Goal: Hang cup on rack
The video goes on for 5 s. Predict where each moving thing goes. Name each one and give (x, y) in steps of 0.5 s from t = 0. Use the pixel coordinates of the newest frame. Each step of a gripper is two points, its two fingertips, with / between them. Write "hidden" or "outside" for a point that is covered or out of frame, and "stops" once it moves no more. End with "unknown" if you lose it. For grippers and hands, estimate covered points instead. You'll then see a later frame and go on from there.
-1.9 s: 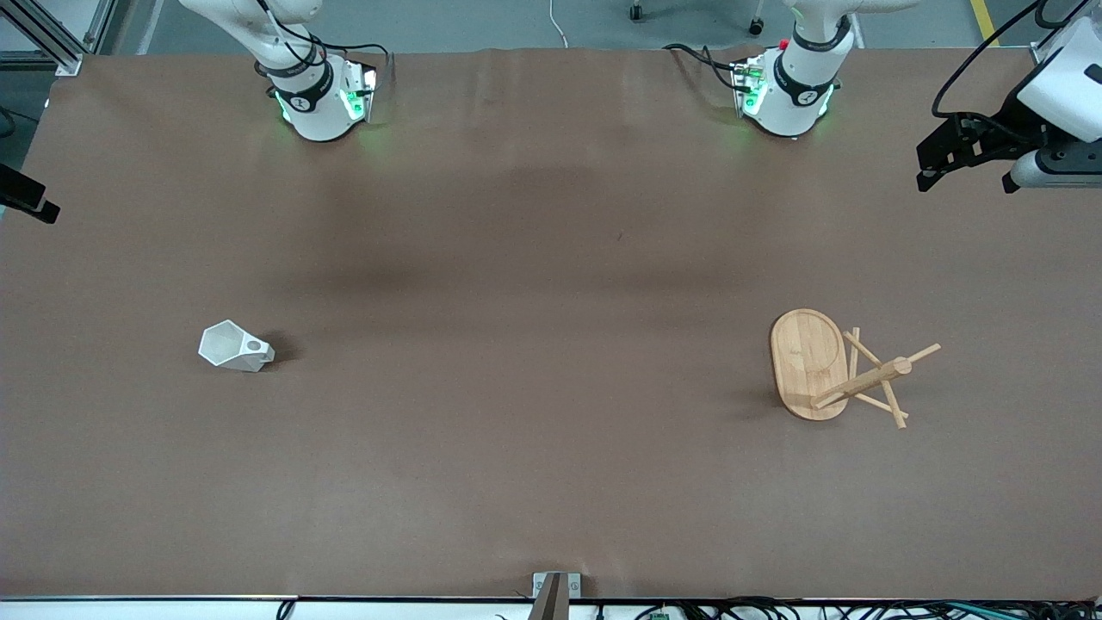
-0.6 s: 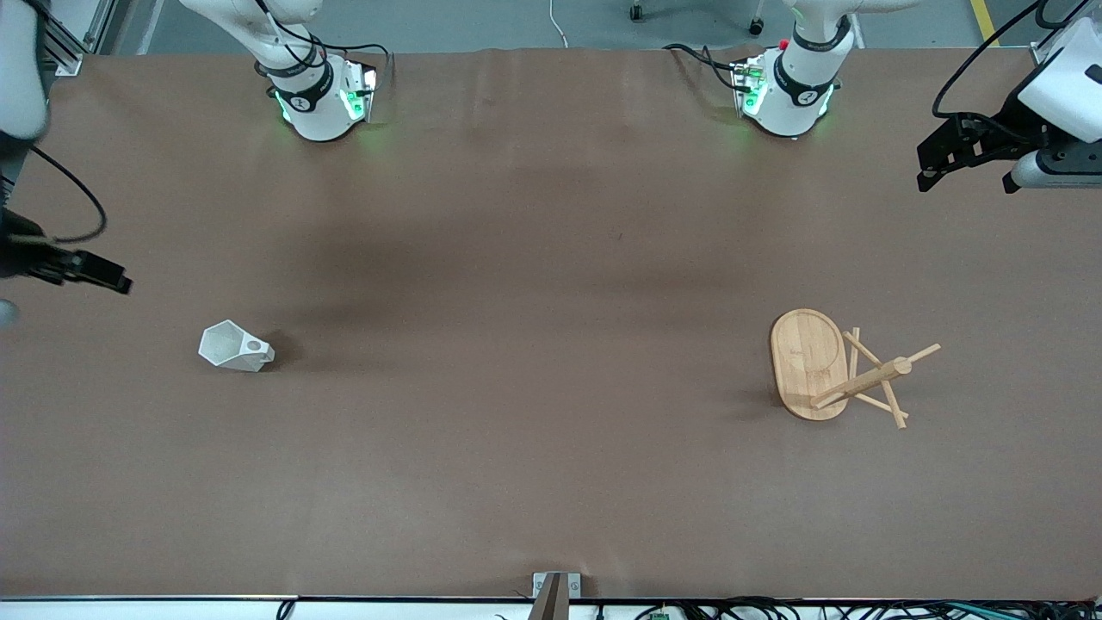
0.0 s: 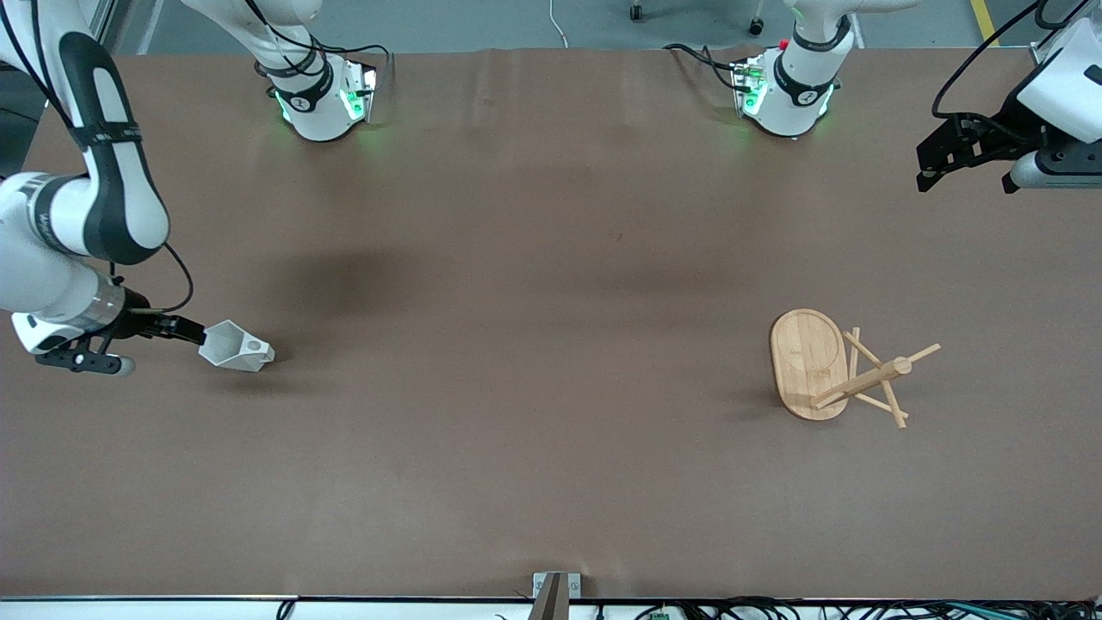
white faceted cup: (234, 346) (234, 346) (234, 346) (230, 347) (204, 342) (281, 320) (383, 297) (475, 265) (490, 242) (500, 227) (500, 226)
robot's left gripper: (922, 187)/(1001, 188) (922, 187)/(1001, 188) (922, 187)/(1001, 188) (922, 187)/(1001, 188) (919, 187)/(998, 188) (842, 173)/(919, 185) (695, 143)/(758, 181) (571, 118)/(616, 168) (536, 134)/(570, 188) (517, 154)/(542, 207) (518, 166)/(535, 219)
robot's right gripper: (149, 331)/(197, 338) (182, 339)/(225, 345) (201, 344)/(223, 347) (208, 348)/(210, 348) (177, 342)/(179, 342) (263, 323)/(265, 322) (373, 304)/(374, 304) (466, 269)/(466, 269) (491, 238)/(491, 237) (494, 231)/(494, 231) (495, 230)/(495, 229)

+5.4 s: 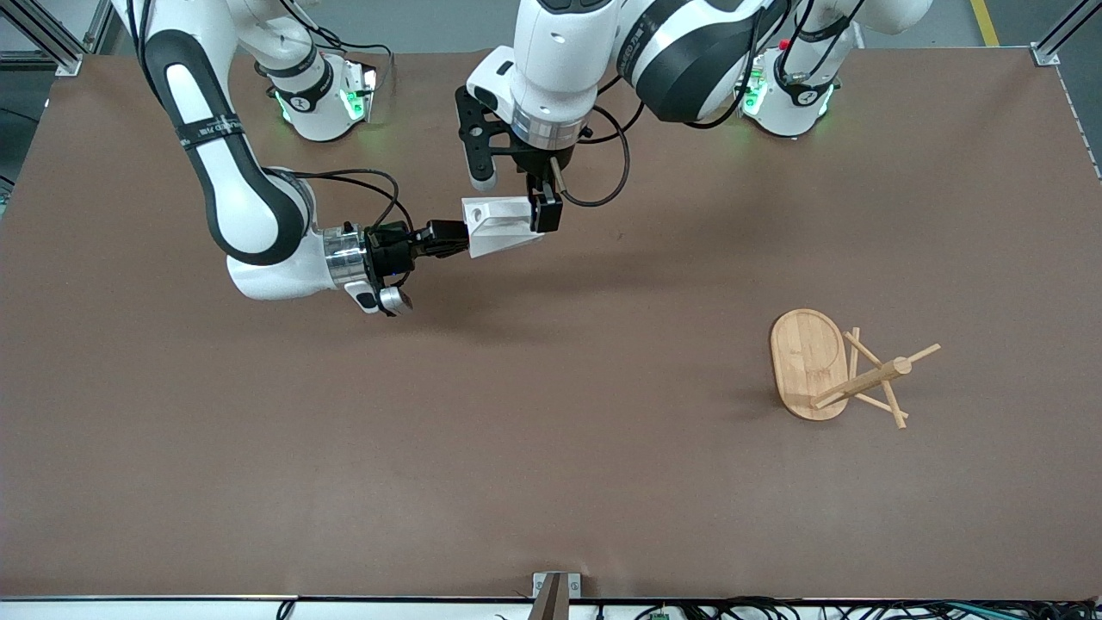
white faceted cup: (501, 226) (502, 226) (504, 226) (504, 226) (505, 226) (508, 231) (513, 240) (536, 262) (579, 294) (645, 331) (713, 345)
robot's left gripper: (523, 173)/(536, 227) (524, 185)/(538, 239) (521, 196)/(534, 249) (519, 196)/(530, 247) (518, 201)/(527, 242) (524, 209)/(534, 250) (526, 208)/(544, 248) (551, 229)/(574, 268) (591, 256)/(624, 291) (652, 295)/(692, 324) (707, 307)/(746, 330)
robot's right gripper: (496, 229)/(496, 229) (496, 229)/(496, 228) (497, 228)/(497, 228) (500, 226)/(500, 225) (498, 228)/(499, 228) (498, 230)/(499, 223) (489, 237)/(489, 222) (419, 263)/(418, 250) (282, 299)/(303, 290) (150, 313)/(204, 307) (36, 234)/(106, 241)

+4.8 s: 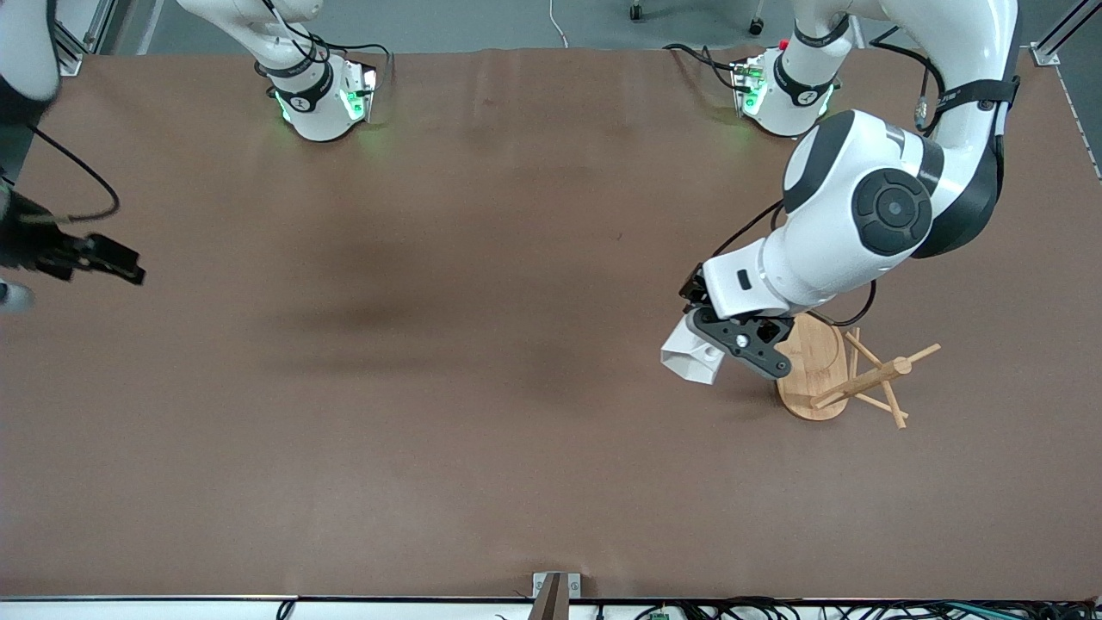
white faceted cup: (694, 351) (754, 330) (794, 328) (810, 330) (820, 337) (830, 345) (835, 359) (842, 371) stops
robot's left gripper: (690, 310)/(729, 334) (746, 293)/(785, 314) (785, 293)/(822, 314) (806, 295)/(842, 318) (807, 304)/(844, 326) (815, 311)/(852, 333) (823, 325)/(861, 347) (821, 329)/(873, 354) (806, 287)/(864, 303) (875, 240)/(949, 253) (939, 225)/(1020, 238)
robot's right gripper: (71, 271)/(136, 275) outside/(56, 199) outside/(69, 208) (15, 184)/(86, 197) stops

